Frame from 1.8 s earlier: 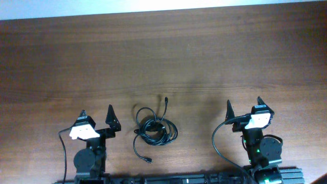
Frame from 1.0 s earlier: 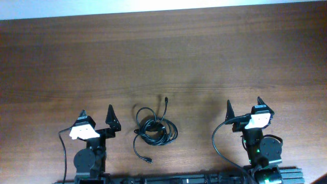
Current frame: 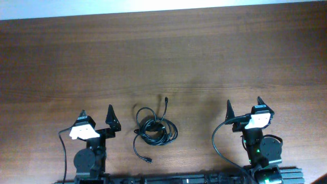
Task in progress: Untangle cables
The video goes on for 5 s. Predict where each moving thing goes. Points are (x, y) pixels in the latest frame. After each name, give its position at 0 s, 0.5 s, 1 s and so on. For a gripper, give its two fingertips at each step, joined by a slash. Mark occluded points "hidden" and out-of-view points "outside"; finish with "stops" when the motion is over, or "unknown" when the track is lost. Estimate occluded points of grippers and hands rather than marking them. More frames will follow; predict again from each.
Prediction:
robot's left gripper: (86, 111)/(110, 106) (86, 111)/(110, 106) (86, 111)/(110, 106) (86, 111)/(110, 106) (89, 112)/(114, 108) (82, 100)/(110, 96) (84, 90)/(112, 86) (97, 97)/(124, 94) (111, 105)/(135, 95) (116, 123)/(138, 108) (123, 136)/(140, 121)

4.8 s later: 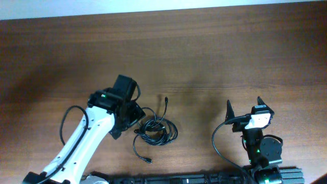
black tangled cable bundle: (156, 131) (156, 131) (156, 131) (156, 131) (158, 134) (164, 120) (170, 106) (174, 103) (176, 103) stops
robot's left gripper: (121, 132)/(139, 118) (124, 137)/(141, 123) (130, 135)/(151, 120) (127, 143)/(145, 131) (140, 130)/(140, 130) (150, 113)/(150, 113) (160, 90)/(160, 90) (163, 91)/(163, 91) (164, 89)/(164, 89) stops
robot's right gripper: (229, 101)/(257, 98) (229, 101)/(257, 98) (229, 101)/(257, 98) (229, 101)/(257, 98) (229, 101)/(257, 98) (229, 101)/(257, 98) (229, 101)/(257, 98) (229, 101)/(257, 98) (233, 97)/(258, 97) (236, 97)/(263, 98) (215, 90)/(238, 88)

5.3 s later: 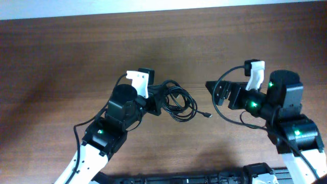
black tangled cable bundle: (178, 102) (186, 99) (196, 101) (198, 98) (199, 96) (197, 101) (192, 101) (185, 99) (178, 96) (181, 100) (190, 100)
robot's left gripper: (165, 87)/(165, 87) (173, 84)/(173, 84) (187, 86)/(187, 86) (188, 83)/(188, 83) (193, 81)/(193, 81) (190, 81)/(190, 81) (174, 84)/(174, 84) (170, 81)/(170, 81) (163, 77)/(163, 77) (170, 82)/(170, 82) (181, 81)/(181, 81)
robot's right gripper: (207, 83)/(225, 84) (193, 91)/(201, 87) (185, 97)/(195, 95) (187, 106)/(193, 103) (188, 109)/(193, 104) (189, 108)/(189, 108) (191, 115)/(191, 115) (196, 111)/(197, 110) (202, 111)/(217, 111) (215, 101)/(235, 96) (208, 109)/(225, 94)

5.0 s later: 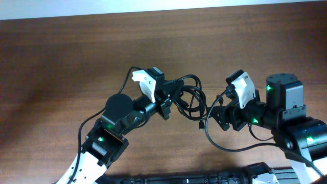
black tangled cable bundle: (191, 100) (196, 100) (201, 98) (205, 95) (209, 92) (211, 90) (205, 103) (203, 106) (203, 105) (201, 100) (198, 95)
robot's left gripper: (182, 81)/(182, 81) (191, 82)/(191, 82) (190, 79)/(190, 79) (177, 70)/(177, 70) (169, 79)/(169, 79) (153, 85)/(173, 78) (163, 78)/(182, 75) (176, 78)/(195, 89) (183, 87)/(192, 92) (183, 76)/(183, 76) (170, 71)/(170, 71)
robot's right gripper: (207, 109)/(224, 94) (204, 110)/(215, 97) (210, 104)/(210, 103) (213, 103)/(213, 103) (218, 99)/(218, 99) (222, 96)/(222, 96) (214, 108)/(214, 108) (213, 108)/(213, 107) (213, 107)/(213, 107) (212, 109)/(212, 108) (215, 103)/(215, 103)

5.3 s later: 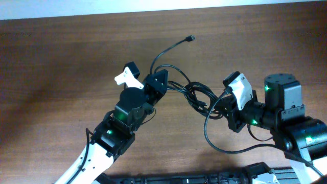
black tangled cable bundle: (197, 94) (200, 97) (203, 101) (202, 99) (194, 104) (193, 107) stops
robot's left gripper: (165, 71)/(165, 70) (149, 73)/(159, 58) (132, 77)/(144, 58) (121, 65)/(149, 65) (162, 64)/(187, 71) (150, 60)/(182, 73) (168, 66)/(195, 77) (163, 78)/(189, 91) (172, 87)/(190, 100) (176, 85)/(193, 97) (183, 85)/(190, 91)
robot's right gripper: (214, 103)/(214, 103) (215, 107)/(215, 107) (216, 108)/(216, 108) (220, 102)/(220, 102) (209, 112)/(209, 112) (212, 110)/(212, 110) (209, 111)/(209, 111) stops

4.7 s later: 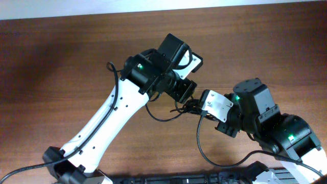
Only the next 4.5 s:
black tangled cable bundle: (193, 107) (193, 107) (193, 107) (190, 101) (188, 95) (187, 96) (187, 105) (183, 107) (183, 95) (183, 84)
robot's left gripper: (180, 83)/(193, 93) (184, 87)/(188, 90) (185, 88)/(185, 88) (172, 59)/(172, 59) (147, 49)/(147, 49) (134, 47)/(135, 45) (111, 59)/(121, 45) (127, 46)/(162, 44) (118, 57)/(149, 46) (125, 63)/(151, 45)
robot's right gripper: (209, 109)/(209, 109) (209, 109)/(209, 109) (209, 109)/(209, 109) (208, 107)/(209, 107) (208, 108)/(208, 107) (209, 109)/(209, 109) (210, 110)/(210, 110) (204, 114)/(204, 113) (202, 97)/(203, 97) (199, 87)/(199, 86)

